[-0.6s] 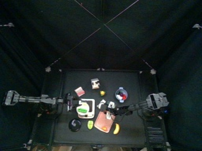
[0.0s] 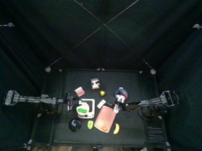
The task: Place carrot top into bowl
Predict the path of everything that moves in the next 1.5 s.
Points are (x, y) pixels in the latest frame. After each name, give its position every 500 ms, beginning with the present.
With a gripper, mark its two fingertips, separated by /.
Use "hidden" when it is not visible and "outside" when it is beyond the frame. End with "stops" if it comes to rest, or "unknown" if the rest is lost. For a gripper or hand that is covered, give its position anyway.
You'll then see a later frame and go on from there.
orange carrot top: (115, 104) (118, 96) stops
robot's right gripper: (111, 104)/(113, 100) (117, 98)/(120, 94) stops

